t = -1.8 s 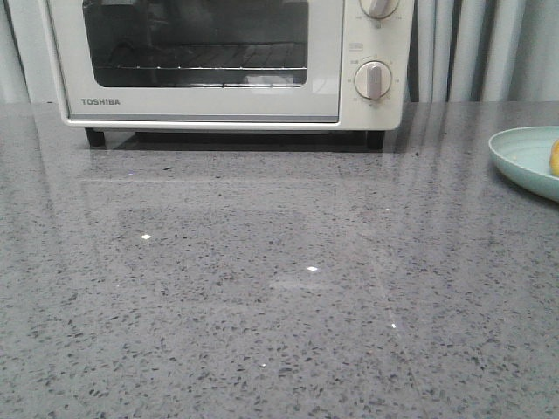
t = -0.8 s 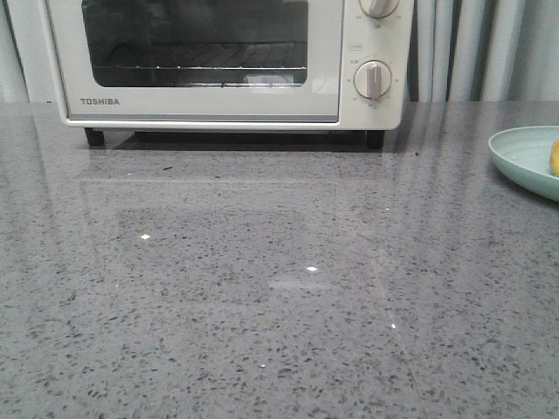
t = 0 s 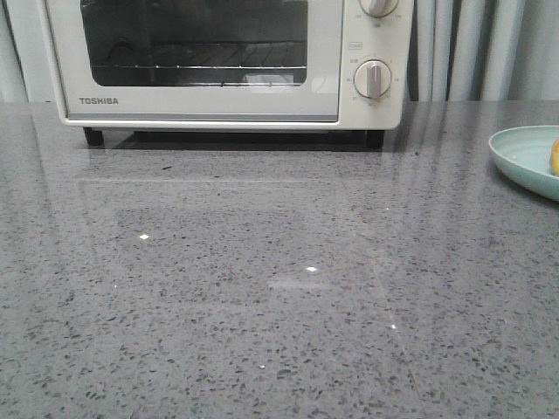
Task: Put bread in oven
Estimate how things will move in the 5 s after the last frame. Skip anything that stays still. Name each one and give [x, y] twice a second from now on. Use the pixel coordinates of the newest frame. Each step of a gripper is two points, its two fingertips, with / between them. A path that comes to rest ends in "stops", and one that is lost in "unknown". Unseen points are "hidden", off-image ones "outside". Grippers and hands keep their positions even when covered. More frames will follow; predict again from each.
oven door with glass window: [197, 45] [197, 45] [197, 45] [197, 45] [197, 45] [197, 45] [185, 73] [180, 135] [179, 148] stops

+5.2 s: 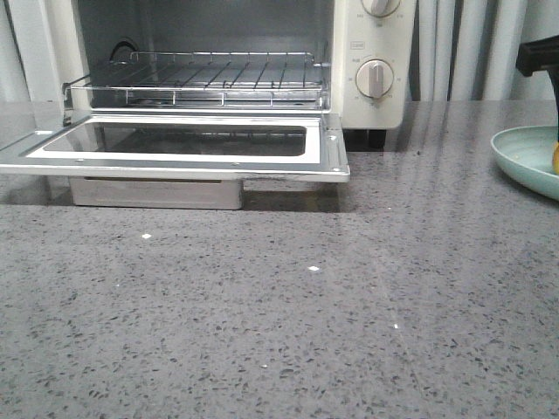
golden croissant bread: [556, 158] hidden hidden hidden [305, 18] [235, 46] [225, 50] [220, 51] [226, 50] [227, 53] [229, 55]
right gripper: outside outside outside outside outside [210, 28]/[229, 24] [203, 38]/[220, 32] [200, 43]/[215, 36] outside outside outside

